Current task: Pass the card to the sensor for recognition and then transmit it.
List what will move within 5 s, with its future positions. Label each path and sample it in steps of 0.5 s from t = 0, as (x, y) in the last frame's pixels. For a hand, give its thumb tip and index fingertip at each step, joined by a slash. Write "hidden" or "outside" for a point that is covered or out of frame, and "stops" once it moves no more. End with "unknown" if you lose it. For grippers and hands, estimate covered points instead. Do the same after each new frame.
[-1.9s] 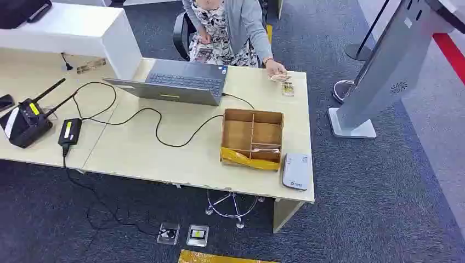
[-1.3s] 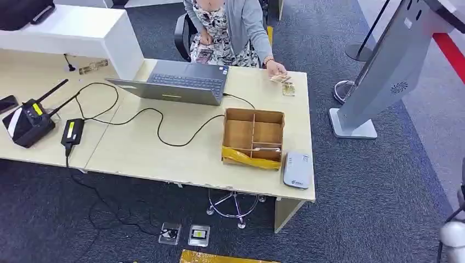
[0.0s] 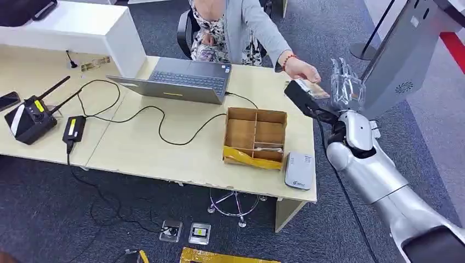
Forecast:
orange printed card: (315, 89) (311, 101) (320, 99) (330, 94) (334, 94) (339, 102) (341, 115) (334, 130) (325, 137) (313, 139) (311, 143)
robot hand: (314, 91)/(333, 60) (311, 104)/(331, 72) (323, 105)/(339, 82) (334, 98)/(340, 84) (337, 97)/(343, 85) (343, 105)/(349, 93) (344, 119)/(350, 107) (338, 134)/(344, 123) (327, 141)/(333, 131) (315, 144)/(321, 133) (312, 148)/(317, 137)
human hand on the right: (317, 80)/(308, 83) (309, 92)/(303, 93) (316, 92)/(308, 95) (312, 93)/(302, 101) (254, 65)/(252, 72) (229, 55)/(228, 61) (213, 55)/(213, 61) (207, 56)/(208, 62) (209, 53)/(210, 61) (207, 46)/(210, 60) (208, 49)/(211, 60)

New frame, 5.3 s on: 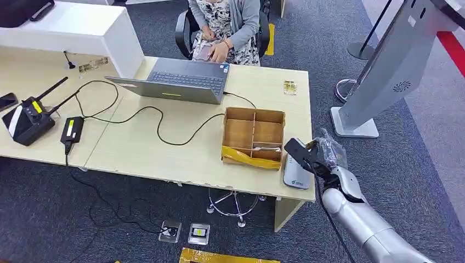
orange printed card: (310, 146) (310, 151) (310, 154) (312, 154) (316, 136) (322, 105) (316, 91) (303, 91) (274, 79) (233, 59) (221, 47)
robot hand: (312, 150)/(317, 140) (311, 154)/(316, 145) (312, 157)/(317, 149) (313, 159)/(318, 150) (318, 140)/(323, 131) (324, 109)/(331, 99) (319, 96)/(325, 84) (306, 96)/(313, 83) (299, 100)/(309, 83) (296, 107)/(310, 83) (299, 123)/(317, 88)
human hand on the right: (209, 52)/(211, 61) (210, 51)/(211, 61) (210, 49)/(211, 60) (208, 46)/(211, 59) (219, 45)/(220, 58) (238, 45)/(235, 57) (277, 68)/(272, 77) (292, 87)/(287, 96) (268, 78)/(263, 86) (233, 57)/(228, 64) (222, 45)/(218, 52)

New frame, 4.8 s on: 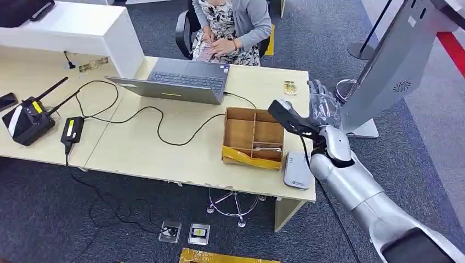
orange printed card: (209, 46) (239, 47) (260, 78) stops
robot hand: (294, 110)/(311, 82) (307, 142)/(326, 97) (299, 155)/(320, 113) (274, 168)/(291, 128) (253, 177)/(267, 140) (250, 174)/(263, 138) (252, 171)/(262, 136) (253, 170)/(262, 135) (253, 168)/(261, 133) (254, 166)/(262, 133) (256, 164)/(263, 133)
human hand on the right: (211, 44)/(207, 52) (237, 45)/(234, 52) (248, 57)/(253, 62) (228, 51)/(229, 61) (211, 46)/(210, 60) stops

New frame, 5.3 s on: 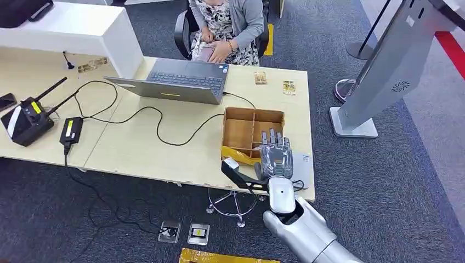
yellow printed card: (267, 150) hidden hidden hidden hidden hidden (232, 72) (236, 76) (243, 83) (248, 89) (248, 89)
robot hand: (257, 163)/(264, 132) (259, 160)/(263, 137) (260, 156)/(262, 141) (261, 129)/(262, 119) (253, 96)/(253, 86) (238, 91)/(237, 79) (221, 92)/(219, 80) (265, 103)/(267, 89) (350, 120)/(358, 105) (429, 155)/(442, 141) outside
human hand on the right: (208, 46)/(209, 60) (209, 48)/(209, 61) (210, 50)/(209, 61) (214, 52)/(211, 62) (240, 47)/(239, 59) (242, 54)/(243, 65) (236, 64)/(239, 73) (226, 63)/(228, 71) (213, 53)/(212, 63) (205, 46)/(202, 56) (209, 46)/(207, 54)

